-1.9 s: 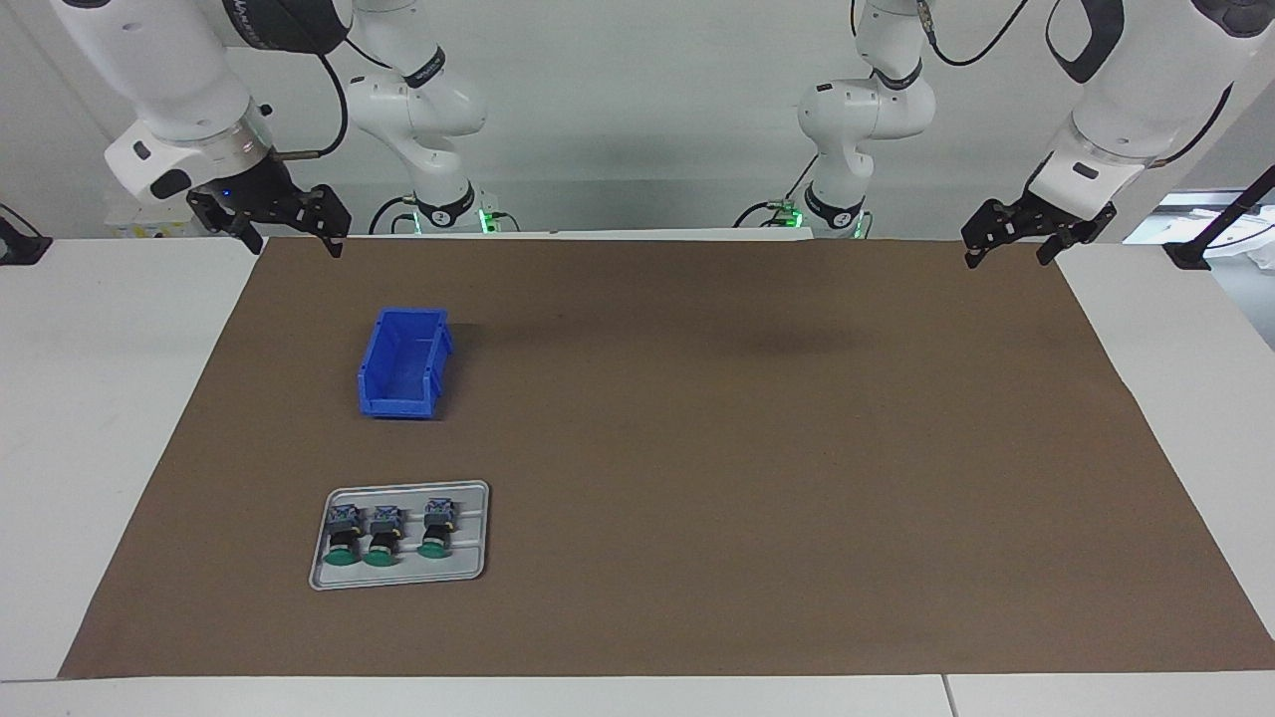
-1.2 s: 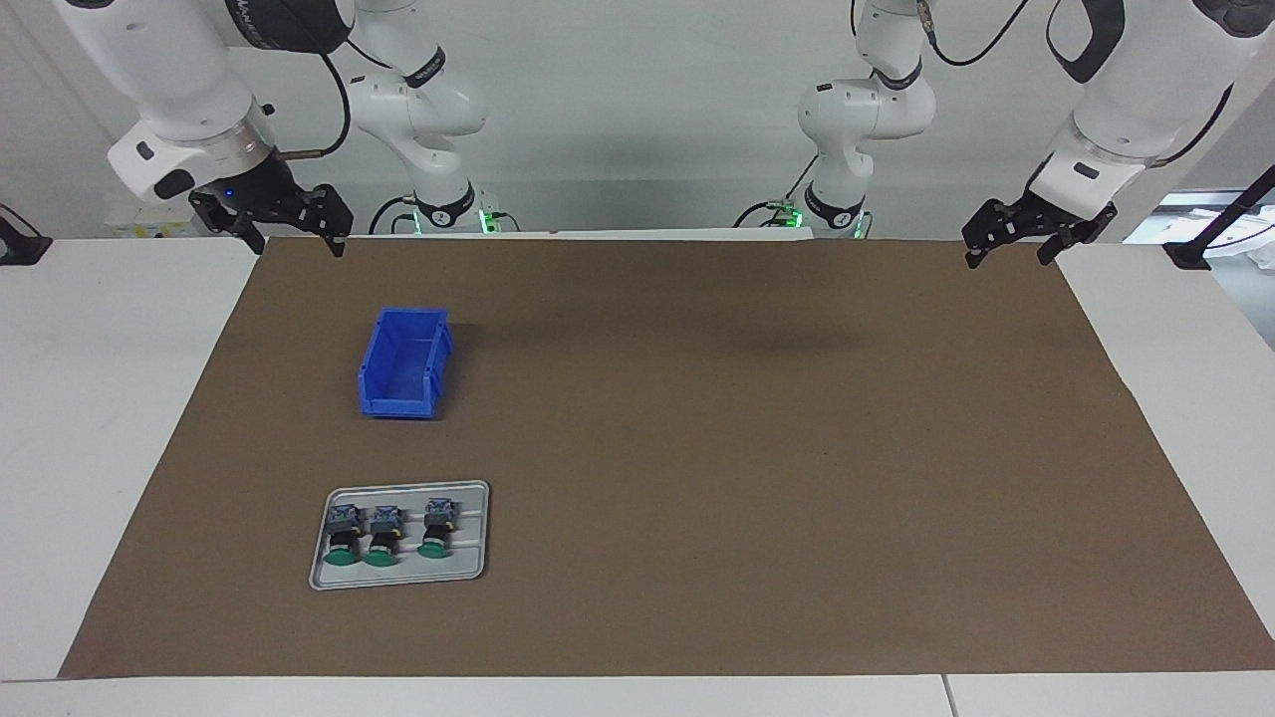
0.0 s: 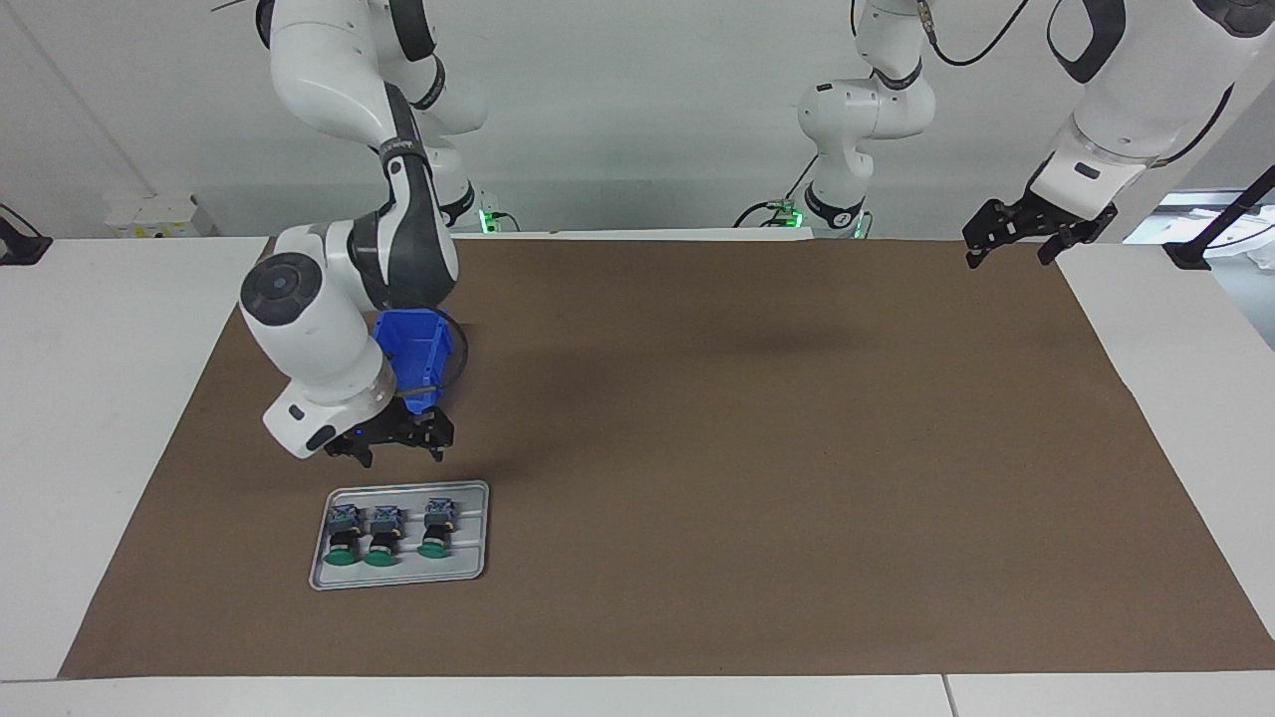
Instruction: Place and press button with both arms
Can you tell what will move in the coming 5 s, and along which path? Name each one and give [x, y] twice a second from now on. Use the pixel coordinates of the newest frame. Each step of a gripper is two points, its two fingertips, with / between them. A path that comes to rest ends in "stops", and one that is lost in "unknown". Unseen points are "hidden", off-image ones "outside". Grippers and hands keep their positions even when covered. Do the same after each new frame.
green push button: [436, 528] [436, 528] [436, 528] [436, 528] [448, 519] [510, 474] [612, 415] [690, 390] [707, 394] stops
robot's right gripper: [369, 457]/[435, 452] [411, 512]/[467, 508] [415, 521]/[466, 516] [416, 520]/[462, 514] [431, 515]/[457, 511] [513, 450]/[540, 453] [639, 383]/[661, 396] [699, 379]/[708, 399] [718, 390]/[724, 409] [719, 376]/[733, 413] [605, 369]/[635, 414]

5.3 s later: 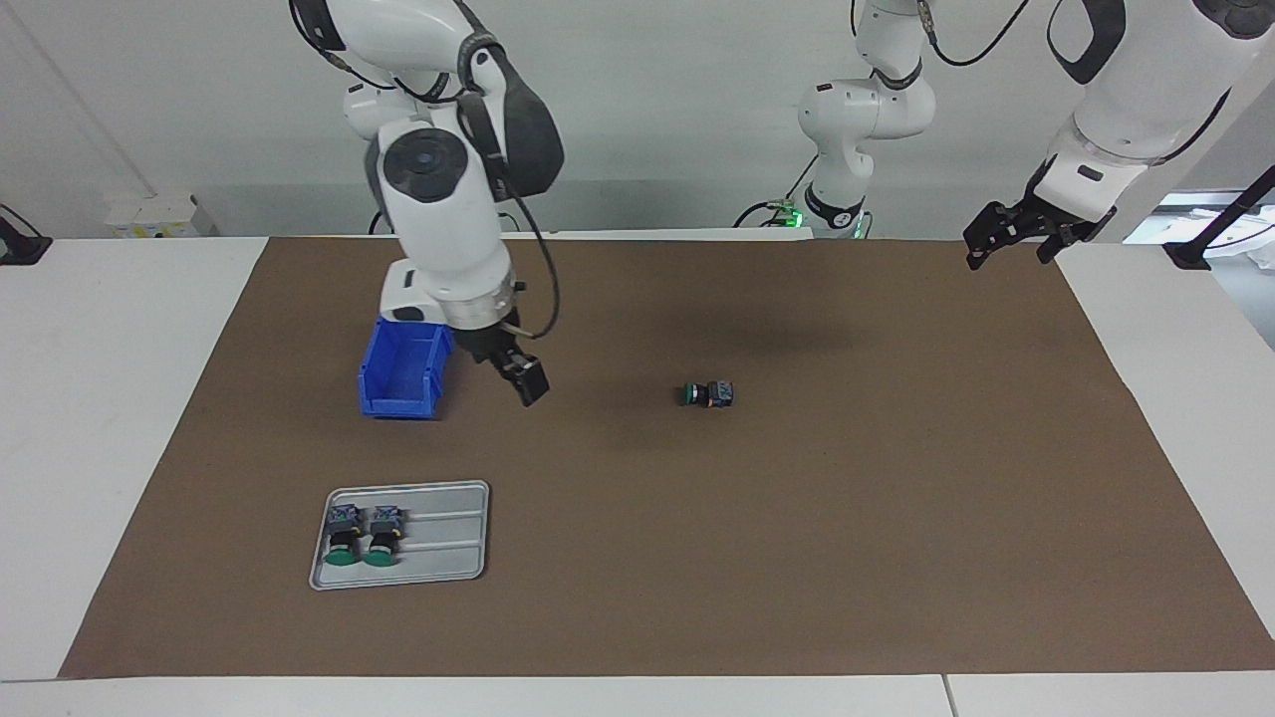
robot's left gripper: [977, 263]/[1042, 255] [938, 277]/[997, 259] [898, 289]/[951, 264] [875, 302]/[921, 271] [852, 314]/[893, 278] [792, 348]/[821, 305] [743, 382]/[754, 335] [709, 393]/[713, 347] [709, 408]/[712, 363] [707, 418]/[706, 373] [707, 419]/[705, 379]
robot's right gripper: [484, 361]/[528, 400] [307, 280]/[372, 299] [282, 264]/[355, 270] stops

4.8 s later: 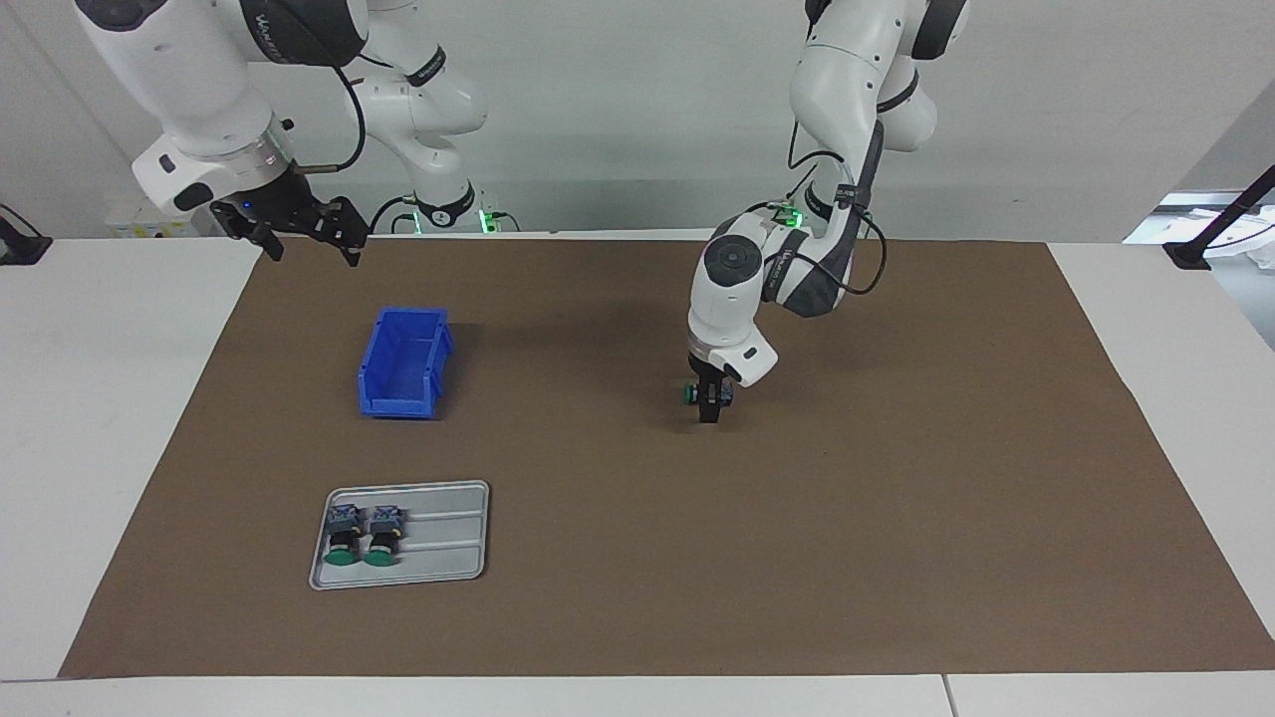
green push button: [707, 394] [707, 394] [707, 397] [707, 398] [717, 394] [721, 392] [711, 388] [715, 386] [724, 386] stops
robot's left gripper: [707, 419]/[706, 376] [706, 418]/[705, 382] [704, 414]/[703, 390] [703, 413]/[702, 394] [715, 409]/[713, 389] [718, 406]/[717, 386] [703, 403]/[702, 383] [711, 401]/[709, 381] [716, 401]/[712, 382] [736, 401]/[730, 382] [732, 395]/[725, 377]

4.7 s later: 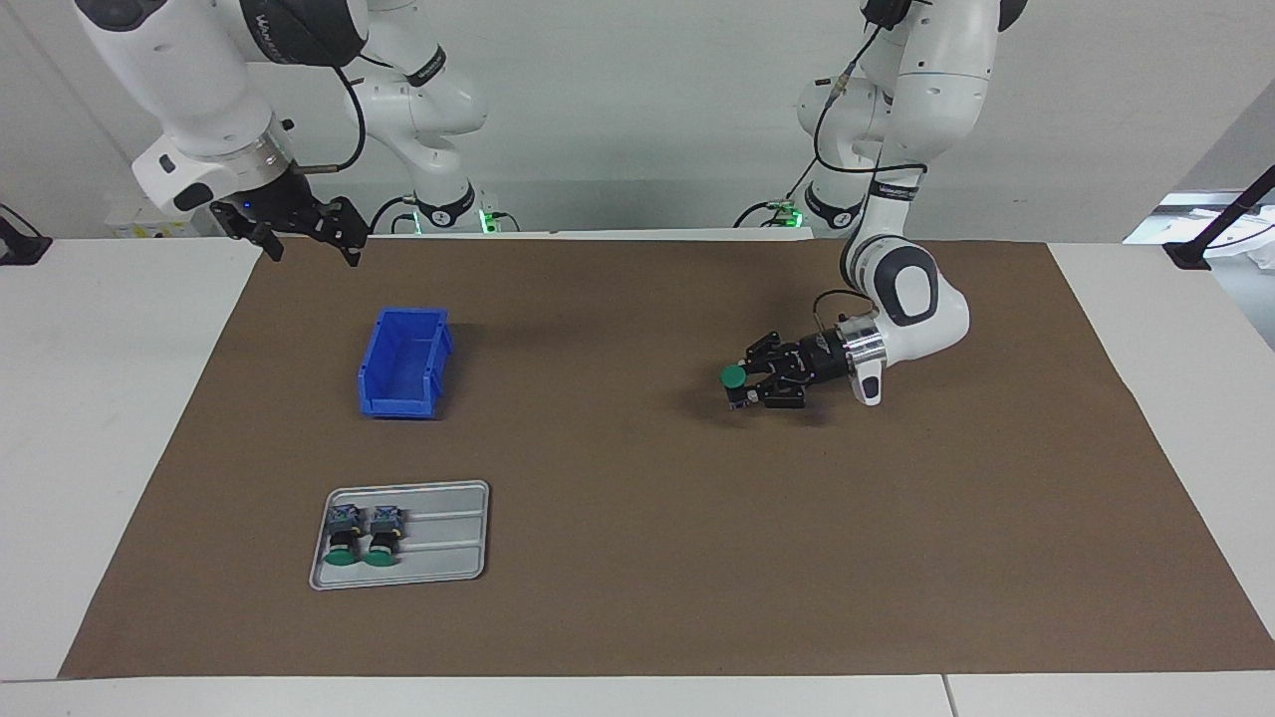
green push button: [737, 386] [726, 385] [716, 383] stops
robot's left gripper: [735, 398]/[728, 380] [729, 396]/[722, 379] [714, 394]/[709, 377] [705, 394]/[699, 378] [702, 395]/[697, 379] [702, 396]/[696, 378] [705, 400]/[698, 376] [710, 406]/[699, 374] [715, 407]/[702, 370] [722, 406]/[710, 368] [736, 397]/[728, 358]

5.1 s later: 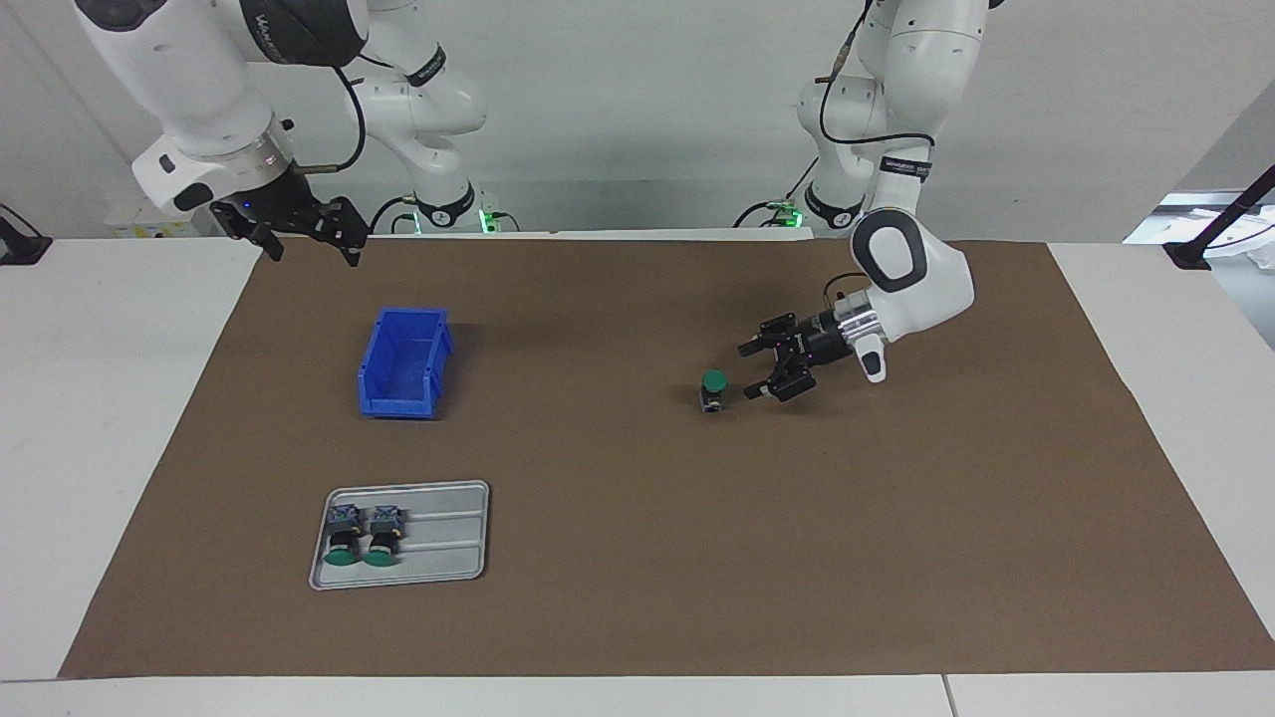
robot's left gripper: [747, 395]/[740, 356] [789, 394]/[792, 357] [838, 387]/[855, 353] [906, 361]/[938, 328] [971, 309]/[1017, 285] [990, 275]/[1045, 259] [985, 266]/[1043, 251] [984, 260]/[1042, 247] [986, 259]/[1045, 245] [987, 259]/[1048, 249] [965, 257]/[1029, 252]

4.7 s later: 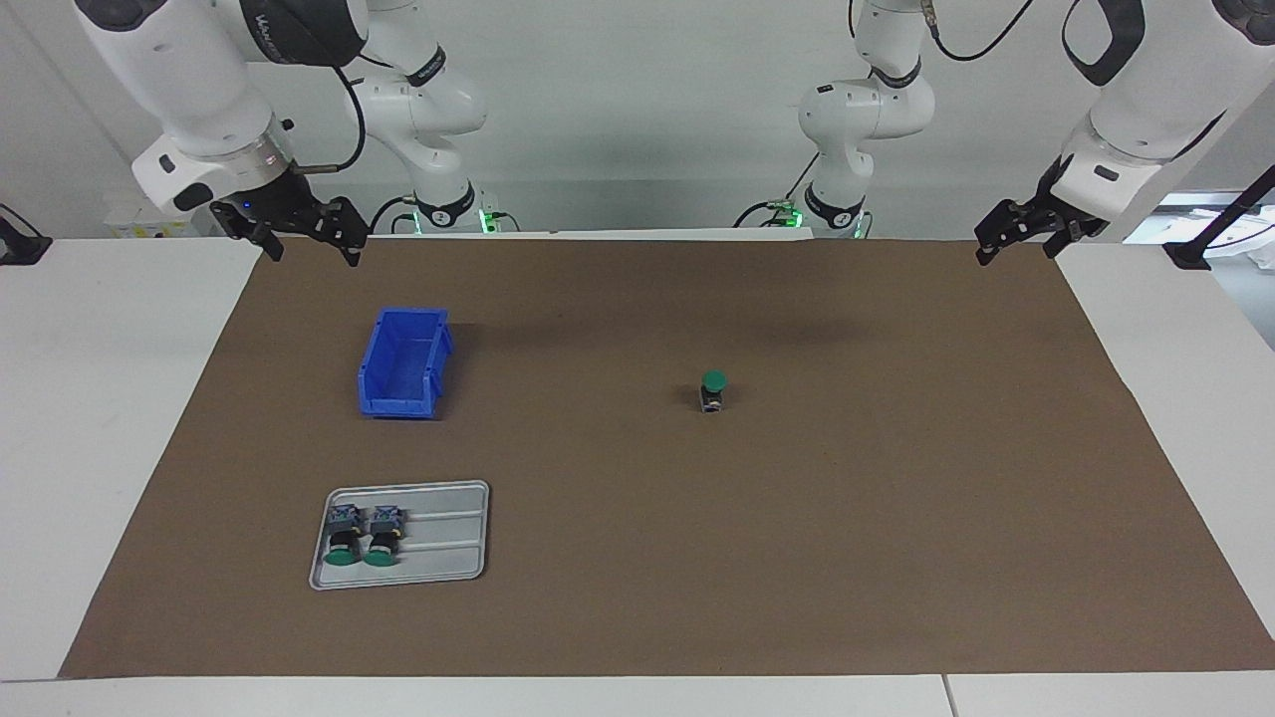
robot's left gripper: [987, 258]/[1049, 249] [940, 252]/[1005, 250] [837, 283]/[883, 279] [771, 351]/[775, 350] [733, 365]/[736, 365] [718, 374]/[721, 373] [712, 380]/[715, 379] [710, 379]/[713, 379] [728, 372]/[744, 367] [813, 342]/[860, 330] [934, 305]/[991, 292]
robot's right gripper: [281, 255]/[353, 260] [281, 255]/[353, 260] [281, 255]/[353, 260] [281, 255]/[353, 260] [281, 255]/[353, 260] [281, 255]/[353, 260] [281, 255]/[353, 260] [281, 255]/[353, 260] [281, 255]/[353, 260] [281, 255]/[353, 260] [341, 252]/[413, 248]

